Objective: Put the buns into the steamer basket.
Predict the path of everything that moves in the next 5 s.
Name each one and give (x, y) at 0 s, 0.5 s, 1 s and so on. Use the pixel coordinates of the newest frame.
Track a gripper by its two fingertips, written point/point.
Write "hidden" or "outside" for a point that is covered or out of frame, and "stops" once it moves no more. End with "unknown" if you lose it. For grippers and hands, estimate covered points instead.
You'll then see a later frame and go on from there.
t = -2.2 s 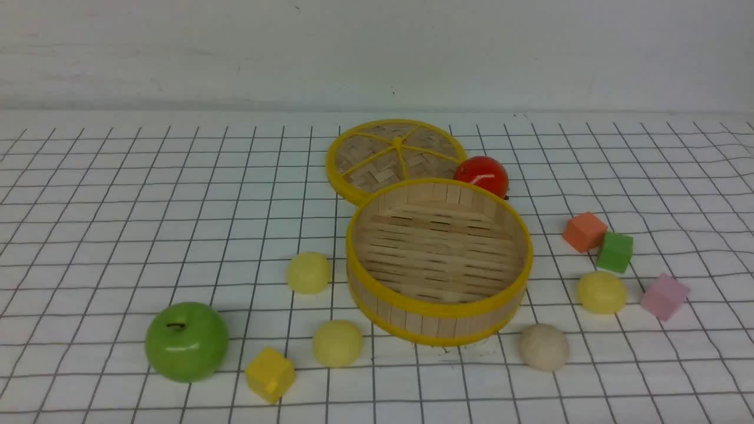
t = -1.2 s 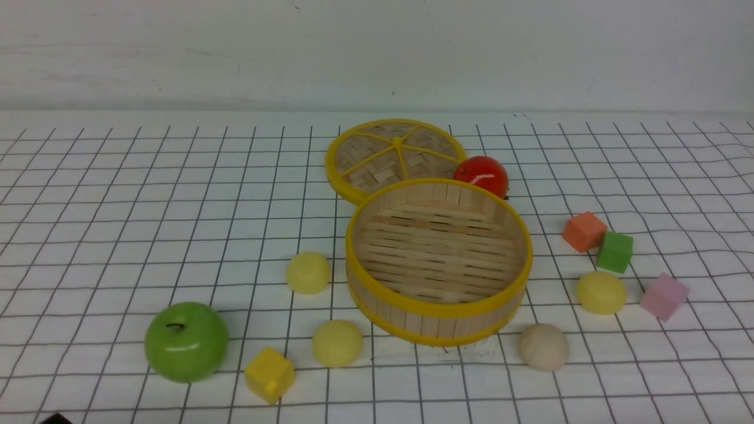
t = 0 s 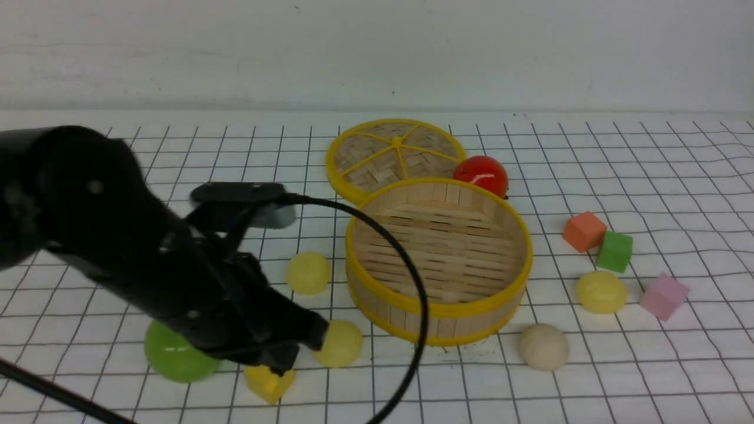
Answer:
yellow bun: (338, 343) (338, 343) (338, 343) (337, 343) (369, 290) (400, 245) (399, 259) stops
yellow bun: (309, 272) hidden hidden hidden hidden (309, 272) (309, 272) (309, 272) (308, 272) (305, 272) (312, 251)
robot's left gripper: (277, 358)/(277, 358) (329, 322)/(338, 326) (319, 323)/(349, 334) (331, 329)/(344, 334) (362, 247)/(362, 247) (399, 251)/(405, 253) (343, 180)/(381, 192) (286, 239)/(308, 245) (293, 254)/(315, 259) (291, 258)/(312, 264) (300, 236)/(300, 236)

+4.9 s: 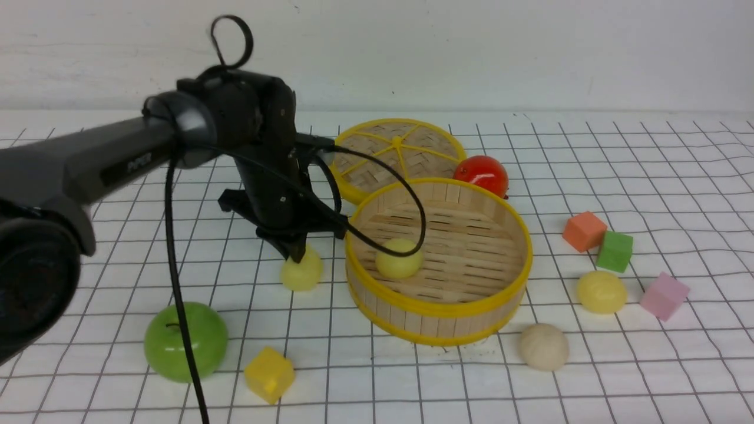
yellow bun: (302, 270) (360, 213) (400, 213) stops
white bun: (544, 346) (544, 346) (544, 346) (544, 346) (544, 346) (544, 346) (544, 346) (544, 346) (546, 341) (549, 333) (537, 312)
robot's left gripper: (297, 254)/(297, 254) (395, 184)/(395, 184) (399, 199)/(415, 205) (356, 118)/(357, 118) (230, 193)/(230, 193) (124, 387)/(124, 387) outside outside stops
robot's right gripper: outside outside outside outside outside outside outside (615, 344)/(617, 344) (531, 335)/(562, 330) (529, 334)/(546, 331) (538, 280)/(541, 280)

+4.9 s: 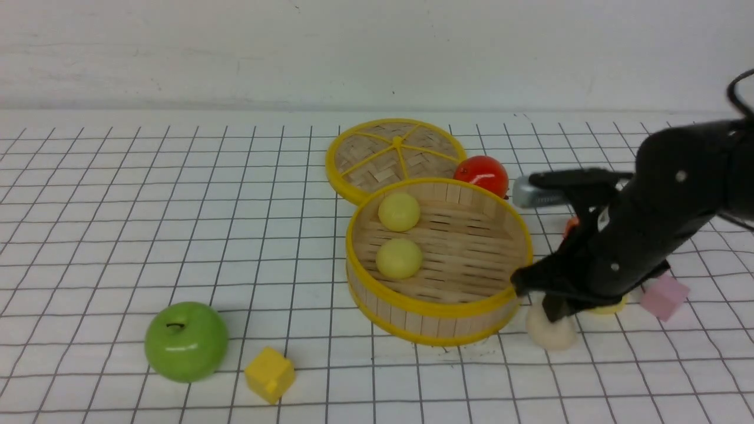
white bun: (551, 326) (482, 256) (474, 271) stops
yellow bun: (602, 292) (602, 292) (602, 292) (602, 292) (602, 292) (603, 291) (566, 238) (458, 215) (451, 223) stops
robot's right gripper: (547, 315)/(549, 315) (481, 244)/(487, 244) (486, 217)/(525, 213) (587, 265)/(620, 266) (584, 282)/(615, 282) (602, 283)/(606, 283) (552, 209)/(554, 208) (454, 213)/(464, 212) (480, 184)/(515, 179) (645, 280)/(645, 280) outside

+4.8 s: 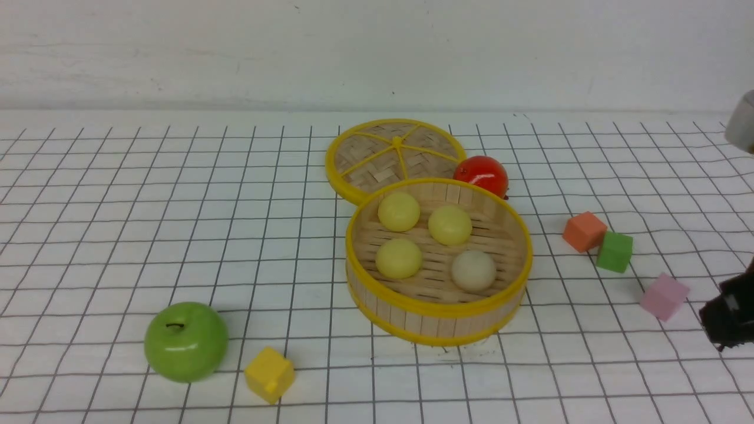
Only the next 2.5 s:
robot's left gripper: outside outside outside outside (28, 410)/(28, 410) outside
robot's right gripper: (708, 320)/(709, 320) outside outside stops

